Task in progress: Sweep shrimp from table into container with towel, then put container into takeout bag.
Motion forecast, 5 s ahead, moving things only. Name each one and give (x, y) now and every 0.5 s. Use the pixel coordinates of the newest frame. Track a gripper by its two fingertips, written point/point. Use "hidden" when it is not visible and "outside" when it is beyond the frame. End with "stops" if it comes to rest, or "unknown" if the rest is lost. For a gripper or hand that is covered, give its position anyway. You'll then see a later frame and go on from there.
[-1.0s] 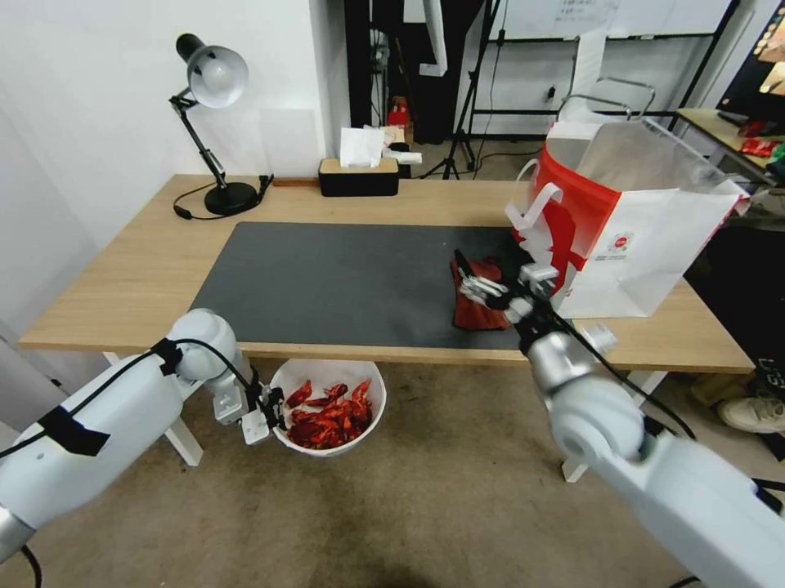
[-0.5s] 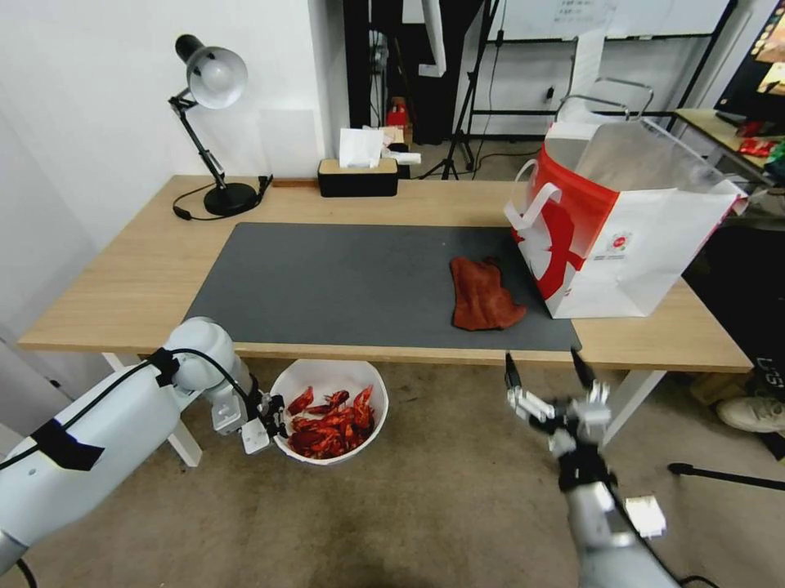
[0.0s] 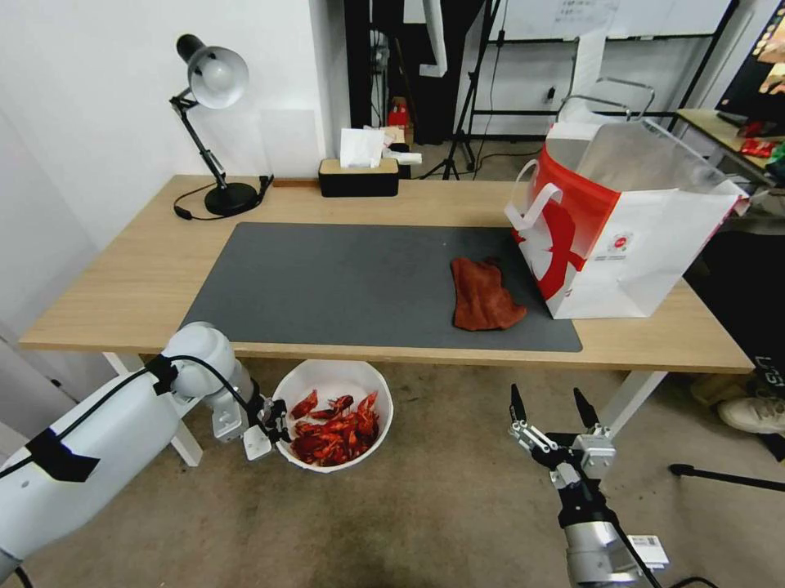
white bowl of shrimp: (332, 415) (338, 435) (354, 431) (379, 412) (384, 283) (418, 205) (481, 151) (543, 97) (601, 88) (618, 125) (601, 170)
robot's left gripper: (286, 439)/(286, 439) (284, 457)/(283, 458) (289, 477)/(289, 477) (321, 445)/(321, 445) (345, 336)/(345, 337) (385, 259)/(385, 260) (448, 194)/(448, 194) (510, 156)/(510, 157) (555, 160)/(555, 160) (559, 188)/(559, 188) (578, 171)/(551, 200)
robot's right gripper: (576, 391)/(516, 387) (570, 394)/(512, 391) (558, 398)/(502, 396) (559, 397)/(503, 395) (561, 399)/(504, 397) (560, 409)/(502, 407) (559, 417)/(501, 416) (561, 420)/(503, 419) (569, 422)/(511, 421) stops

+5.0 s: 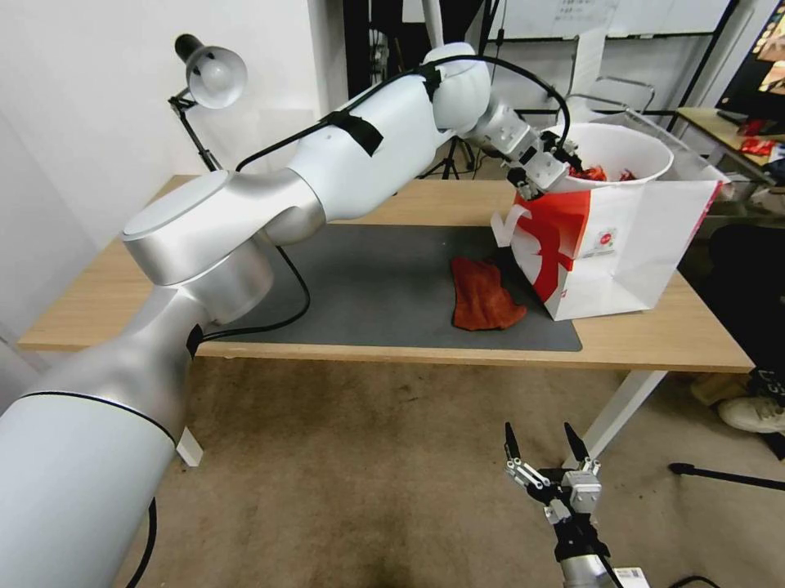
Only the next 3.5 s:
robot's left gripper: (578, 171)/(551, 200) (593, 140)/(548, 193) (605, 102)/(563, 165) (496, 84)/(519, 138) (377, 169)/(427, 188) (289, 228)/(344, 246) (245, 344)/(302, 353) (257, 363)/(313, 371)
robot's right gripper: (566, 426)/(509, 426) (564, 425)/(507, 425) (556, 423)/(500, 424) (549, 415)/(494, 417) (549, 410)/(495, 412) (556, 402)/(499, 405) (562, 383)/(504, 387) (564, 380)/(505, 384)

